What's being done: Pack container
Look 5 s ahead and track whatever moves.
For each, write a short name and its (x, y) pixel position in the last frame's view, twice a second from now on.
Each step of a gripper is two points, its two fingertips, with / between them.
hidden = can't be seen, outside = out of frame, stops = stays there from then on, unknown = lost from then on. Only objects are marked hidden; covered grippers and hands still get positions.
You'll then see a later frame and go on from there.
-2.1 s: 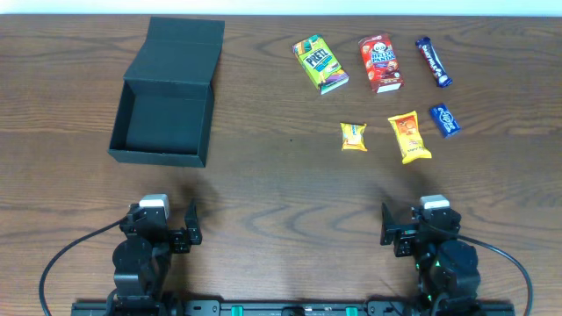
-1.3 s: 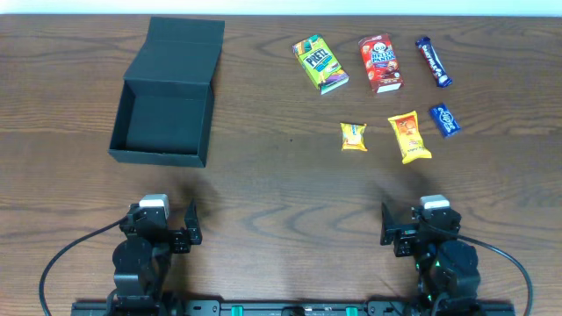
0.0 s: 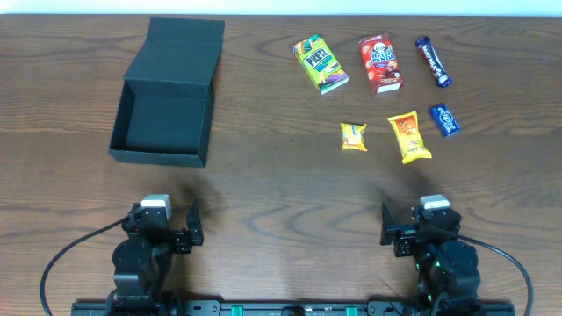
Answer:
dark green box with hinged lid: (167, 93) (167, 93) (167, 93) (167, 93) (167, 93) (167, 93) (167, 93) (167, 93) (168, 93) (195, 97) (233, 105)
left gripper: (195, 198)/(144, 201) (205, 190)/(150, 189) (208, 169)/(149, 168) (209, 141)/(151, 141) (211, 115)/(156, 115) (215, 106)/(165, 105) (223, 116)/(179, 113) (227, 123)/(192, 119) (222, 123)/(203, 121) (248, 128)/(234, 126) (286, 140)/(272, 138)

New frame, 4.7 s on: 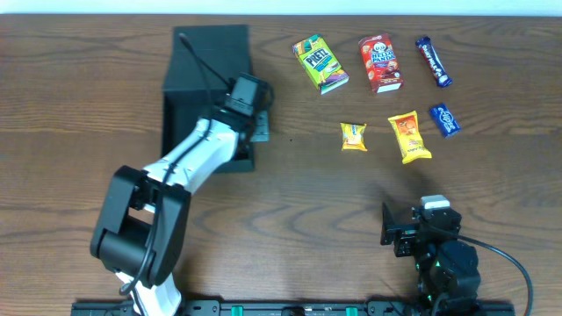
dark green box with hinged lid: (209, 99) (245, 108) (261, 112) (264, 113) (264, 113) (264, 113) (265, 113) (268, 113) (271, 114) stops
left gripper: (263, 130)/(249, 127) (297, 145)/(283, 143) (316, 151)/(291, 149) (322, 147)/(285, 143) (292, 133)/(253, 131) (234, 125)/(199, 128) (225, 143)/(204, 145) (224, 151)/(207, 152) (226, 158)/(210, 158) (227, 148)/(206, 147) (223, 135)/(196, 135)

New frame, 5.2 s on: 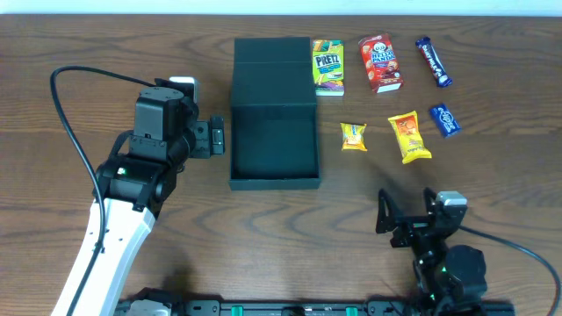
green Pretz box: (328, 68) (328, 68) (328, 68) (328, 68) (328, 68) (328, 68) (328, 68) (328, 68) (328, 67) (330, 68) (332, 56)
left gripper: (221, 135)/(193, 135) (227, 137)/(193, 137) (227, 138)/(190, 138) (224, 139)/(181, 139) (218, 152)/(162, 152) (209, 175)/(141, 175) (207, 183)/(139, 183) stops
right gripper: (381, 190)/(427, 188) (371, 190)/(407, 192) (366, 172)/(403, 162) (354, 130)/(395, 122) (342, 95)/(389, 90) (327, 73)/(377, 72) (313, 63)/(362, 63) (311, 62)/(357, 63) (310, 65)/(351, 66) (313, 68)/(345, 70) (316, 56)/(349, 56)

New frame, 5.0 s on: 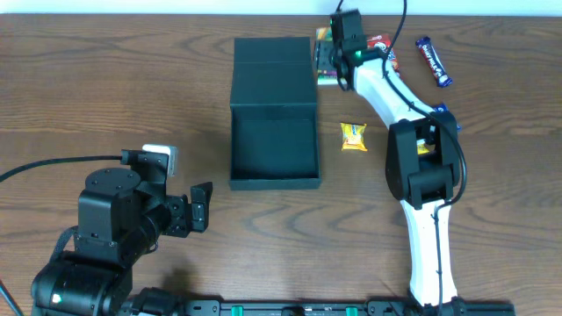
green Pretz box: (332, 56) (330, 34) (294, 69) (315, 62) (322, 94) (288, 109) (270, 127) (256, 147) stops
right gripper: (316, 56)/(349, 56) (314, 31)/(349, 29) (276, 64)/(311, 57) (293, 58)/(335, 48) (301, 93)/(344, 80) (269, 108)/(307, 99) (251, 126)/(288, 121) (237, 146)/(274, 146) (231, 142)/(278, 146) (229, 140)/(278, 144) (228, 125)/(283, 123)

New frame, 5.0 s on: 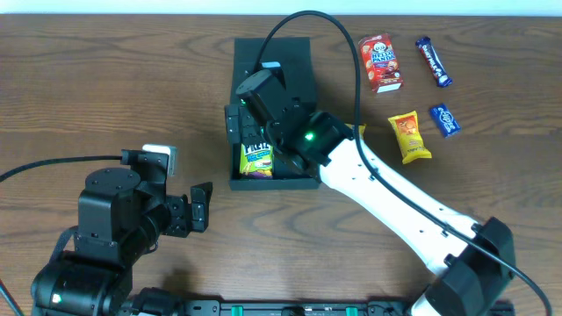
right gripper: (228, 125)/(283, 123) (245, 132)/(267, 129) (254, 144)/(268, 140) (265, 150)/(275, 147) (261, 151)/(271, 148) (257, 152)/(268, 150) (254, 155)/(265, 151) (262, 151)/(276, 148) (304, 128)/(328, 126) (346, 106)/(380, 105) (370, 84)/(414, 83)

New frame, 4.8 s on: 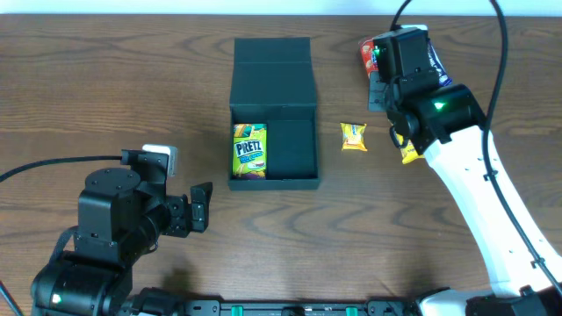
red Hello Panda box: (380, 63) (380, 63) (380, 63) (380, 63) (380, 63) (380, 63) (380, 64) (383, 58) (387, 50) (388, 43) (389, 38)
right gripper: (371, 92)/(411, 92) (367, 72)/(419, 70) (366, 55)/(424, 53) (365, 55)/(415, 54) (357, 58)/(404, 57) (357, 67)/(401, 64) (362, 68)/(396, 64) (367, 61)/(399, 58) (372, 53)/(403, 50) (373, 51)/(407, 46) (372, 53)/(411, 46)

